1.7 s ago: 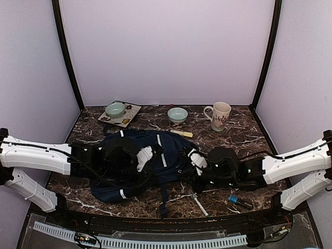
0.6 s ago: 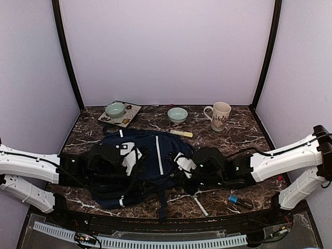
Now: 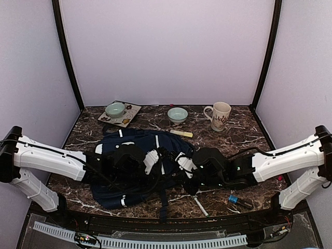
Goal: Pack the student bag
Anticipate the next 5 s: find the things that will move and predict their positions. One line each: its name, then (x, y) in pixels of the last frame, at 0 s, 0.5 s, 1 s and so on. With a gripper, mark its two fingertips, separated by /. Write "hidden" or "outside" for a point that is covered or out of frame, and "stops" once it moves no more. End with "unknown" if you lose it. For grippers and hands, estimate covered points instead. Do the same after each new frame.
navy blue backpack: (139, 166) (137, 166) (134, 166) (135, 166) (135, 167) (150, 164) (167, 160) (167, 160) (161, 160) (158, 159) (154, 160)
yellow highlighter: (182, 133) (182, 133) (182, 133) (182, 133) (182, 133) hidden hidden (193, 136) (194, 137) stops
robot's left gripper: (161, 175)/(166, 181) (161, 177)/(161, 178) (148, 184)/(148, 184) (145, 185)/(145, 185) (140, 189)/(140, 189) (149, 186)/(149, 186) (149, 172)/(156, 180) (156, 166)/(162, 181) (170, 175)/(172, 183) (165, 177)/(165, 178) (152, 175)/(152, 176)
robot's right gripper: (174, 179)/(175, 178) (173, 176)/(174, 175) (179, 174)/(179, 173) (188, 167)/(189, 167) (184, 181)/(184, 180) (191, 187)/(191, 186) (192, 185)/(192, 185) (188, 182)/(188, 181) (182, 179)/(182, 179) (182, 174)/(182, 174) (184, 169)/(185, 169)

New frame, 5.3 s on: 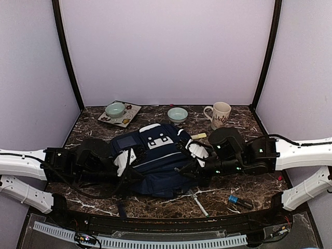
navy blue backpack: (150, 161) (148, 162) (146, 164) (145, 165) (146, 165) (144, 165) (142, 167) (140, 168) (139, 167) stops
robot's left gripper: (143, 177)/(143, 178) (135, 178)/(136, 181) (143, 156)/(153, 172) (141, 171)/(148, 181) (151, 179)/(151, 180) (141, 174)/(141, 175) (139, 167)/(141, 171) (144, 160)/(152, 171) (154, 167)/(154, 168) (143, 162)/(143, 163) (140, 165)/(140, 165)
robot's right gripper: (181, 172)/(181, 171) (176, 174)/(176, 173) (160, 175)/(160, 175) (156, 176)/(157, 176) (159, 177)/(159, 177) (175, 169)/(175, 168) (175, 168)/(175, 167) (166, 169)/(167, 169) (166, 167)/(166, 166) (177, 155)/(178, 155) (180, 155)/(180, 155)

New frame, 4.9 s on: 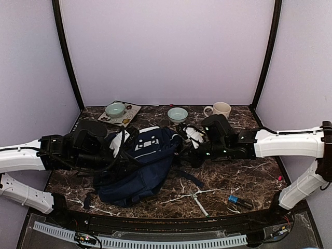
navy blue backpack: (137, 166) (138, 168) (139, 172) (140, 173) (140, 173) (140, 173) (140, 173) (140, 173) (140, 173) (145, 175) (149, 176)
robot's left gripper: (140, 165)/(140, 165) (143, 170)/(144, 170) (152, 170)/(160, 178) (158, 163)/(168, 168) (141, 165)/(153, 168) (134, 168)/(145, 170) (129, 170)/(141, 172) (127, 172)/(138, 174) (136, 165)/(146, 170) (156, 170)/(161, 181) (165, 180)/(169, 194)
robot's right gripper: (180, 156)/(180, 155) (180, 155)/(187, 150) (197, 156)/(207, 150) (192, 163)/(200, 157) (170, 160)/(177, 154) (165, 164)/(172, 160) (169, 165)/(175, 162) (171, 169)/(174, 167) (171, 165)/(172, 165) (181, 165)/(181, 165) (183, 166)/(183, 166)

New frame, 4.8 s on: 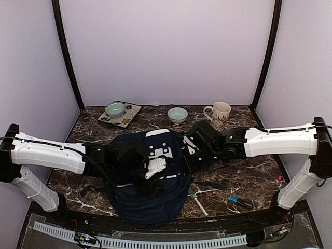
navy blue backpack: (149, 176) (149, 176) (150, 176) (150, 175) (150, 175) (150, 174) (153, 172) (156, 169) (158, 166) (157, 163) (155, 161)
robot's left gripper: (160, 179)/(164, 192) (168, 182)/(170, 189) (169, 175)/(170, 177) (168, 169)/(168, 171) (168, 168)/(168, 169) (168, 162)/(169, 163) (170, 158)/(170, 159) (176, 151)/(177, 151) (179, 146)/(179, 146) (176, 141)/(177, 141) (172, 138)/(173, 139)
robot's right gripper: (183, 166)/(183, 166) (183, 166)/(183, 166) (185, 165)/(185, 165) (185, 165)/(185, 165) (185, 168)/(186, 168) (187, 165)/(187, 165) (188, 162)/(188, 162) (190, 157)/(190, 157) (190, 153)/(191, 153) (185, 148)/(185, 148) (180, 145)/(180, 144)

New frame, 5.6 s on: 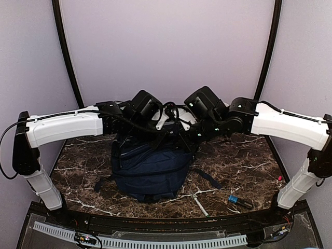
robot's left gripper: (167, 139)/(168, 139) (168, 140)/(169, 140) (162, 147)/(163, 147) (152, 157)/(152, 157) (149, 157)/(150, 158) (150, 155)/(151, 156) (150, 155)/(151, 155) (159, 147)/(159, 147) (174, 142)/(175, 142) (175, 142)/(175, 142) (173, 138)/(174, 137)
robot's right gripper: (173, 144)/(173, 144) (176, 146)/(176, 145) (167, 152)/(168, 151) (127, 176)/(130, 165) (166, 164)/(170, 154) (166, 173)/(170, 164) (163, 170)/(165, 166) (170, 163)/(171, 162) (176, 160)/(177, 160) (166, 166)/(166, 165) (165, 165)/(165, 164)

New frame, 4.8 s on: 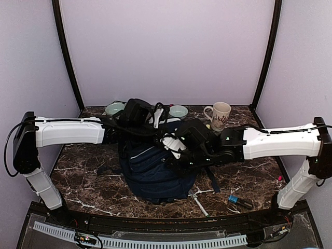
robot's left gripper: (174, 140)/(175, 140) (173, 134)/(174, 134) (173, 127)/(174, 126) (168, 120)/(169, 119) (171, 113)/(171, 112) (169, 114)/(170, 114) (159, 117)/(160, 116) (150, 125)/(151, 125) (153, 130)/(154, 130) (156, 133)/(156, 133) (155, 134)/(156, 133)
robot's right gripper: (165, 166)/(165, 166) (164, 163)/(164, 163) (150, 170)/(151, 169) (149, 167)/(149, 167) (148, 162)/(149, 161) (137, 162)/(137, 162) (130, 178)/(136, 169) (150, 179)/(158, 165) (188, 152)/(200, 144) (209, 150)/(221, 145) (214, 153)/(226, 151)

